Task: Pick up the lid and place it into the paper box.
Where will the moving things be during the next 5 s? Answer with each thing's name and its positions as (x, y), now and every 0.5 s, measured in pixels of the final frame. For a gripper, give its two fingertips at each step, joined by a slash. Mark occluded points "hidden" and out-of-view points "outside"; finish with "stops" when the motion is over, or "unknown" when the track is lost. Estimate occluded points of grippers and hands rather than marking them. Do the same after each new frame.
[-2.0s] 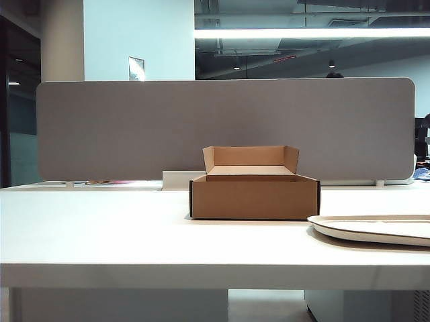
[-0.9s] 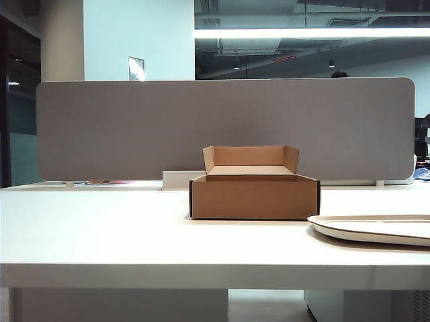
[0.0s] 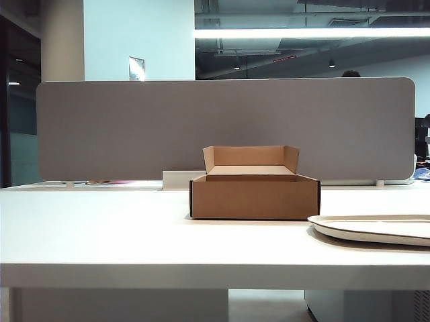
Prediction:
beige oval lid: (395, 229) (395, 229) (395, 229) (395, 229) (395, 229) (395, 229) (391, 223) (379, 206) (368, 188) (324, 159) (281, 140)
robot's right gripper: outside outside outside outside outside outside outside outside outside (388, 151)/(390, 152) (334, 127)/(335, 128)

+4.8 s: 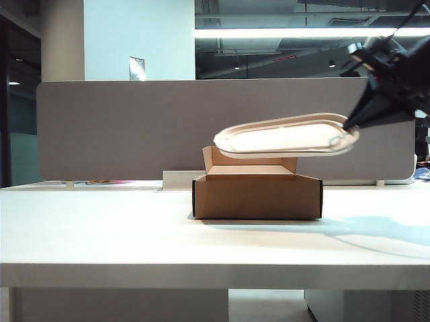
beige oval lid: (287, 137) (267, 148) (257, 171) (256, 184) (255, 195) stops
robot's right gripper: (347, 127)/(349, 128) (311, 134)/(312, 134) (307, 159)/(308, 159) (291, 145)/(315, 155) (361, 114)/(361, 114) (411, 108)/(412, 108) outside outside outside outside outside

